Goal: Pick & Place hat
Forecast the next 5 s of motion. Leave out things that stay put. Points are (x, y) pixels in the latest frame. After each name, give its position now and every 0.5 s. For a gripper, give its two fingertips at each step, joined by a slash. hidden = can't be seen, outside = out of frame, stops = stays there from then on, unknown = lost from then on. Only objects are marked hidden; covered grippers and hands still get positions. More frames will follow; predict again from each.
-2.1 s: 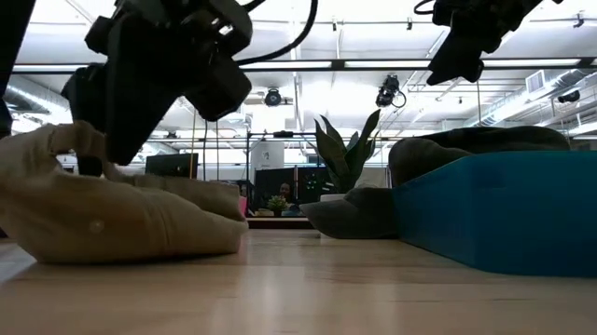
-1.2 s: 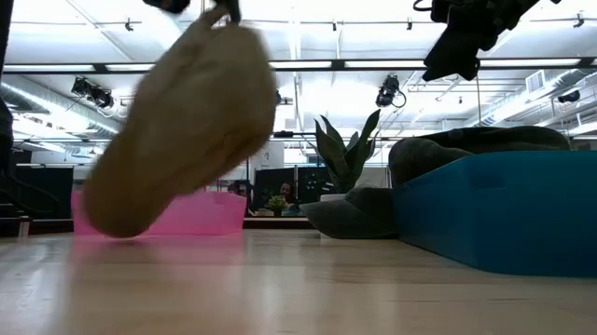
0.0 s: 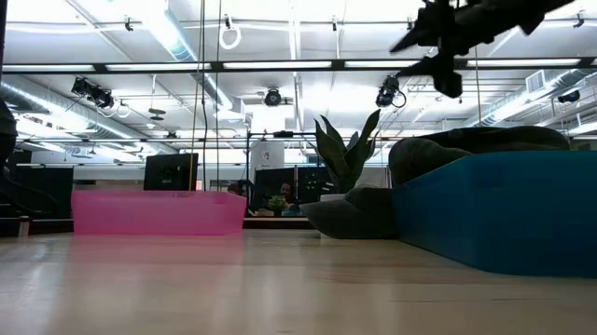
robot's right gripper: (390, 49)/(394, 72) (394, 2)/(385, 33) outside/(382, 19) outside/(384, 14) outside/(384, 9) outside/(358, 31) outside outside outside outside outside

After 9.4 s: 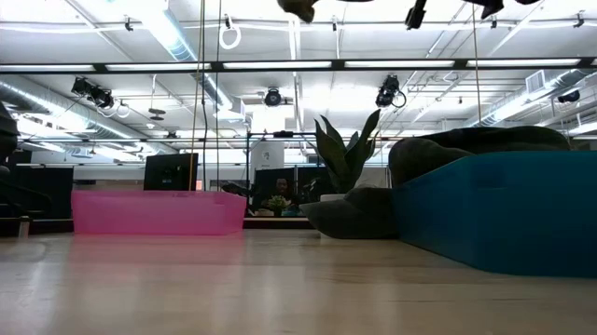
tan baseball cap: (312, 0) (297, 1) (282, 2) (267, 3) (262, 0) (257, 0) (259, 0) (266, 0) (275, 0) hidden hidden
robot's left gripper: outside outside (210, 1)/outside (222, 5)/outside (239, 1)/outside (251, 0)/outside outside outside outside outside outside

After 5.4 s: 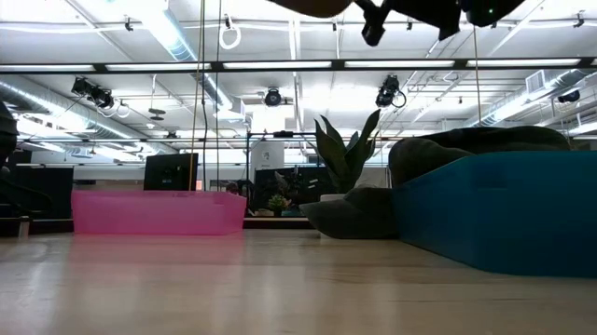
tan baseball cap: (303, 0) (243, 0) (222, 11) (213, 47) (176, 93) (181, 131) (177, 155) (168, 177) (159, 189) (164, 184) (161, 191)
robot's left gripper: outside outside outside (237, 12)/(239, 9) (205, 49)/(207, 47) (201, 93)/(203, 92) (200, 111)/(202, 110) (190, 136)/(191, 135) (166, 166)/(167, 165) (183, 154)/(185, 152) (193, 160)/(195, 158)
robot's right gripper: outside outside/(362, 12) outside/(383, 7) outside/(384, 8) outside/(384, 9) outside/(380, 9) outside/(377, 11) outside/(377, 13) outside/(376, 16) stops

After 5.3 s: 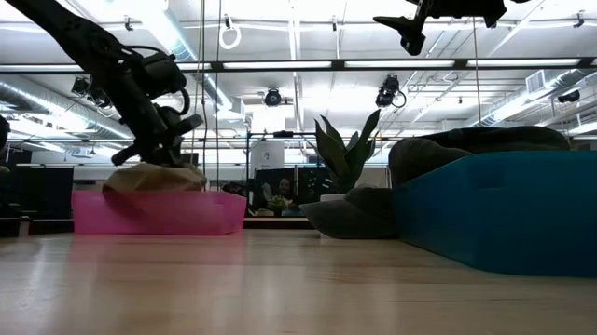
tan baseball cap: (159, 195) (152, 196) (146, 198) stops
robot's left gripper: (183, 176)/(185, 175) (151, 188)/(154, 188) (144, 189)/(147, 188) (153, 188)/(171, 182) (156, 158)/(180, 143) (193, 52)/(198, 29) outside outside outside outside outside
robot's right gripper: outside/(375, 18) outside/(375, 19) outside/(375, 19) outside/(375, 19) outside/(375, 20) outside/(377, 22) outside/(391, 3) (417, 1)/(419, 29) (425, 82)/(439, 100) (437, 153)/(468, 172) (445, 188)/(479, 210)

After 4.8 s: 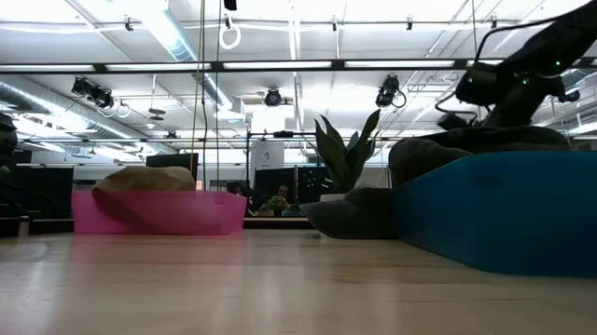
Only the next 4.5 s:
dark grey baseball cap: (364, 214) (364, 214) (364, 214) (364, 214) (363, 214) (362, 214) (367, 214) (389, 214) (403, 205) (404, 192)
brown baseball cap: hidden hidden hidden hidden hidden hidden hidden hidden (444, 133) (441, 110)
robot's right gripper: (443, 175)/(476, 196) (450, 202)/(484, 226) (451, 207)/(482, 236) (444, 201)/(470, 229) (435, 198)/(450, 218) (435, 195)/(436, 196) (443, 178)/(444, 179) (458, 149)/(459, 149) (464, 98)/(465, 99) (468, 65)/(468, 66)

